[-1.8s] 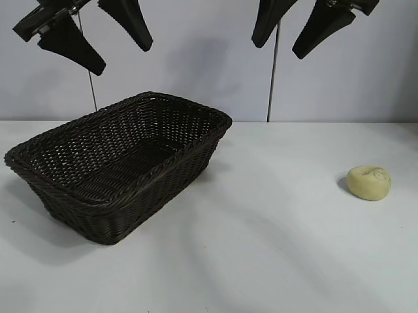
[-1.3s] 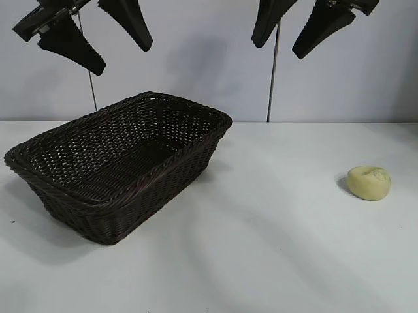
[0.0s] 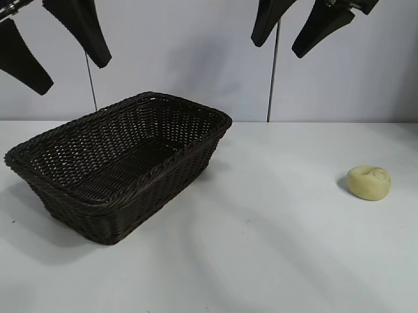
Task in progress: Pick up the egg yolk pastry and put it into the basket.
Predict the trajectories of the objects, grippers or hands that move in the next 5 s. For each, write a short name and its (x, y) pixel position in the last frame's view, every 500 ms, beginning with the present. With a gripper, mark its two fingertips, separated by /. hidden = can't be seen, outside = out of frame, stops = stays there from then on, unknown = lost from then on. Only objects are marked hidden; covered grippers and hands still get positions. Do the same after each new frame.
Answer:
dark wicker basket: (118, 166) (118, 166) (118, 166) (118, 166) (118, 166) (118, 166) (120, 165) (130, 161) (142, 157) (152, 155) (163, 152)
left gripper: (47, 91)/(105, 64) (30, 106)/(82, 78) (13, 121)/(59, 91) (0, 144)/(40, 112) (0, 166)/(54, 127) (26, 205)/(76, 166) (51, 211)/(85, 183) (63, 195)/(70, 182) (63, 179)/(70, 167) (69, 168)/(76, 159) (75, 157)/(82, 150)

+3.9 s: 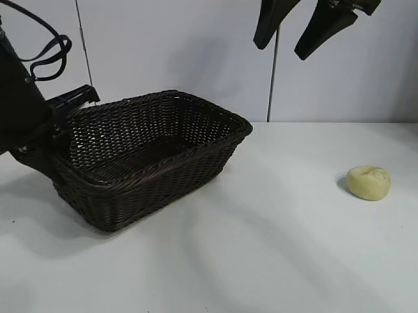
dark wicker basket: (139, 157) (150, 155) (161, 153) (171, 151) (174, 159) (177, 168) stops
left gripper: (61, 182)/(69, 170) (68, 171)/(74, 161) (74, 160)/(80, 152) (80, 149)/(86, 143) (87, 156)/(94, 151) (95, 165)/(102, 159) (80, 155)/(111, 146) (62, 107)/(103, 93) (54, 90)/(97, 68) (60, 92)/(104, 67) (70, 91)/(113, 65)

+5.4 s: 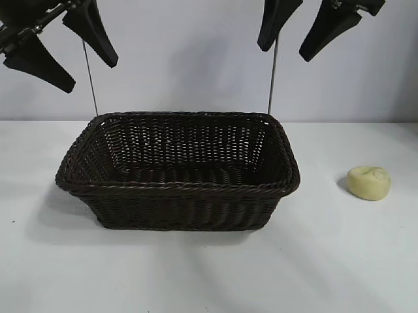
yellow egg yolk pastry: (369, 183) (369, 183) (369, 183) (369, 183) (369, 182) (369, 182) (372, 171) (373, 125) (341, 78) (276, 86) (210, 94)
right gripper: (263, 49)/(304, 59) (329, 50)/(371, 58) (362, 63)/(406, 67) (361, 114)/(403, 115) (365, 144)/(397, 143) (369, 171)/(391, 166) (376, 176)/(390, 170) (377, 129)/(390, 121) (343, 81)/(358, 74) (278, 89)/(291, 81) (212, 98)/(225, 89)

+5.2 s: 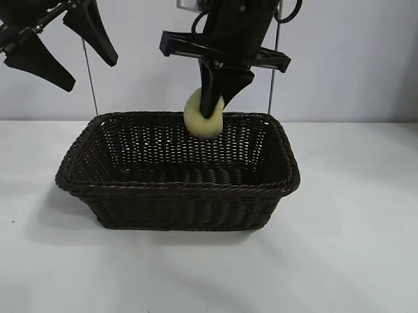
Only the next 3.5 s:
yellow egg yolk pastry: (204, 113) (198, 139) (199, 173) stops
right gripper: (206, 118)/(219, 110) (199, 142)/(213, 133) (183, 150)/(222, 149) (189, 123)/(232, 124) (236, 83)/(281, 89) (291, 52)/(335, 64) (309, 50)/(353, 63) (310, 57)/(354, 70)

